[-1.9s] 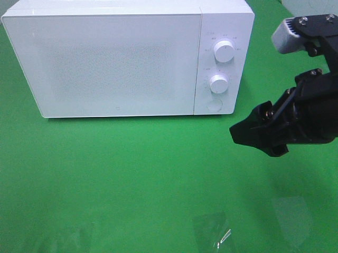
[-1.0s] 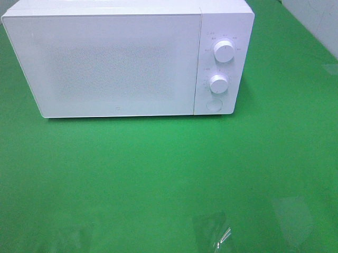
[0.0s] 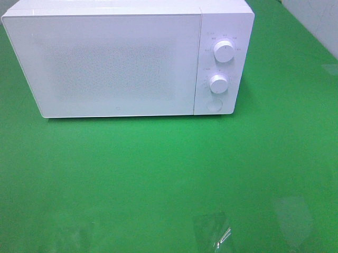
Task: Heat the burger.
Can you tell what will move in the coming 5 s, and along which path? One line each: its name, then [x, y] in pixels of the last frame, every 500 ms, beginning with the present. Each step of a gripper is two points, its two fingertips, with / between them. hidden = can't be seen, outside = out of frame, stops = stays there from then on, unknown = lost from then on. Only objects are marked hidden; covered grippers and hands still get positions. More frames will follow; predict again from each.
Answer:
black robot gripper: outside outside outside outside outside outside outside [311, 67]/[304, 81] [253, 119]/[255, 124] [223, 111]/[224, 115] [213, 108]/[214, 113]

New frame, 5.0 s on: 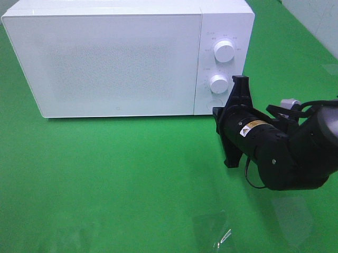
white microwave door: [107, 65] [107, 65] [107, 65] [107, 65] [107, 65] [104, 70] [90, 91] [74, 108] [68, 113] stops
black robot gripper: [213, 108]/[214, 113] [218, 98]/[218, 103] [214, 100]/[214, 104] [211, 102]/[211, 106] [211, 102]/[211, 106] [212, 102]/[212, 106] [212, 102]/[212, 106] [212, 101]/[212, 106] [213, 101]/[213, 105] [204, 93]/[205, 99] [206, 110]/[203, 114]

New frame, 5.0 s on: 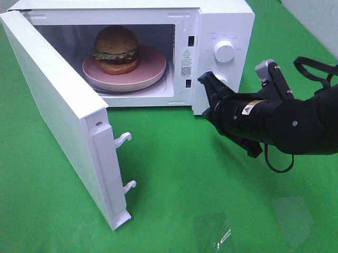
black robot gripper: [206, 110]/[203, 114] [211, 116]/[211, 121] [221, 117]/[224, 121] [219, 109]/[220, 121] [216, 89]/[225, 115] [211, 81]/[217, 117] [187, 73]/[193, 112] [162, 71]/[168, 107] [148, 72]/[152, 105] [139, 71]/[142, 102] [132, 72]/[133, 102]

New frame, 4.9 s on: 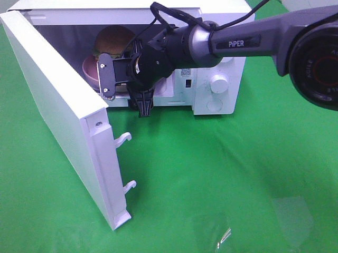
pink plate: [124, 68] [125, 68] [127, 69] [130, 70] [130, 73] [128, 77] [134, 83] [157, 94] [181, 105] [225, 121] [282, 127]
burger with lettuce: [116, 50] [117, 50] [119, 51] [122, 52] [120, 55] [115, 60] [118, 66] [140, 75] [162, 84] [206, 95] [263, 95]
black robot gripper: [132, 71]/[134, 102] [130, 75]/[130, 98] [132, 78]/[132, 95] [134, 82]/[135, 93] [138, 87]/[139, 95] [143, 92]/[144, 101] [154, 100]/[156, 108] [182, 111]/[184, 121] [210, 123]/[212, 134] [258, 144]/[256, 156] [306, 159]/[306, 172]

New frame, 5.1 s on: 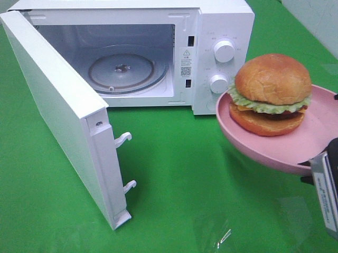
pink plate: [289, 127] [325, 116] hidden hidden hidden hidden hidden [332, 168] stops
burger with lettuce: [270, 95] [330, 87] hidden hidden hidden hidden hidden hidden hidden hidden hidden
black robot gripper: [313, 161]/[313, 174] outside outside outside outside [327, 157]/[321, 171] [333, 158]/[324, 174] [333, 145]/[317, 162] [335, 131]/[318, 149] [337, 145]/[332, 154] outside

